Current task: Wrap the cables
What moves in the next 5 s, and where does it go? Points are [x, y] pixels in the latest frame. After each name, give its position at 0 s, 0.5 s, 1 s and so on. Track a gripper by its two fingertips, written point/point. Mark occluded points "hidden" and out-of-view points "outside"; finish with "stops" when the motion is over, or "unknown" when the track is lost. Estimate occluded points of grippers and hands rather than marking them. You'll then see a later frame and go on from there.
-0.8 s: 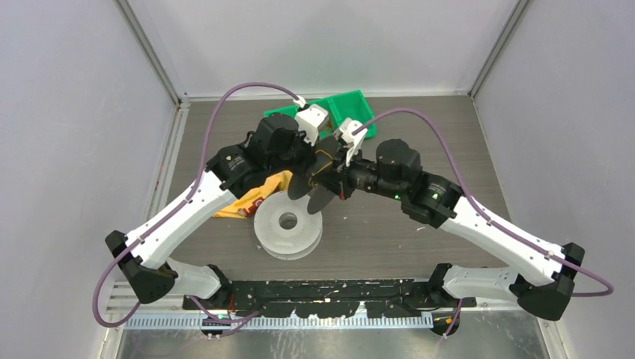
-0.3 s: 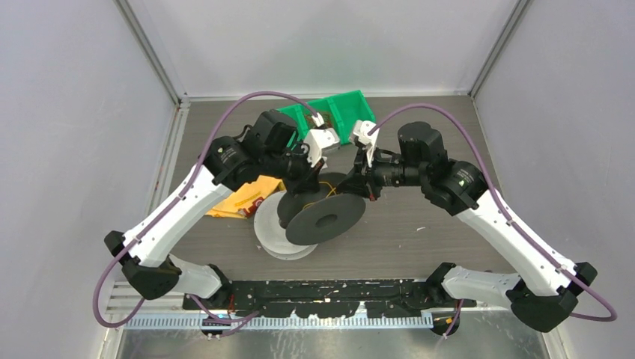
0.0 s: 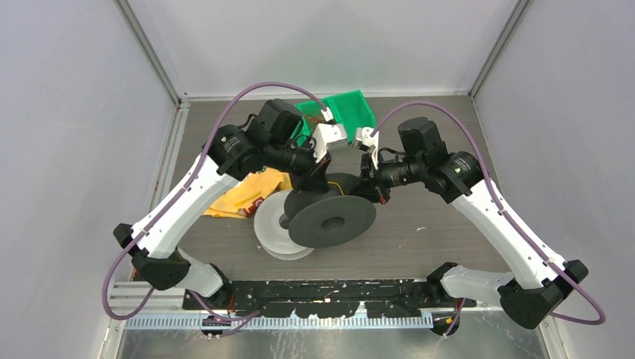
dark gray cable spool: [328, 211] [338, 214] [345, 214] [350, 213] [349, 207] [348, 199] [336, 206] [331, 209] stops
robot's left gripper: [328, 187]/[329, 189] [348, 185]/[349, 186] [364, 194]/[364, 195] [376, 190]/[376, 191] [374, 188]/[375, 189] [374, 182]/[379, 184] [376, 163]/[388, 171] [369, 147]/[384, 153] [337, 140]/[357, 144] [321, 140]/[343, 145] [320, 141]/[342, 145]
robot's right gripper: [347, 197]/[347, 197] [355, 202]/[355, 202] [363, 212]/[363, 212] [374, 208]/[374, 208] [374, 204]/[374, 204] [373, 205]/[373, 205] [371, 206]/[371, 206] [368, 209]/[368, 209] [360, 217]/[361, 217] [356, 217]/[360, 217] [362, 211]/[369, 212]

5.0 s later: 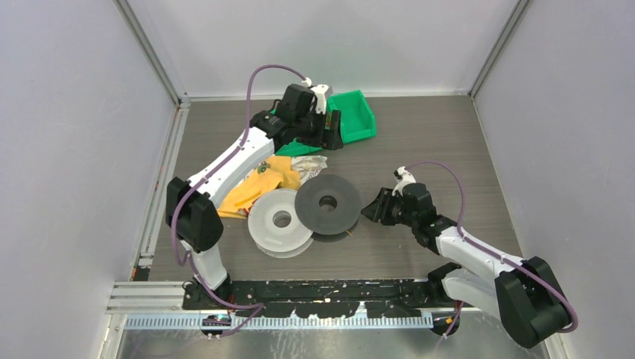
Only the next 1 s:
robot's left gripper: [320, 141]/[342, 145] [318, 139]/[340, 144] [268, 136]/[296, 141]
robot's right gripper: [362, 212]/[370, 212] [381, 200]/[403, 206] [427, 148]/[460, 161]

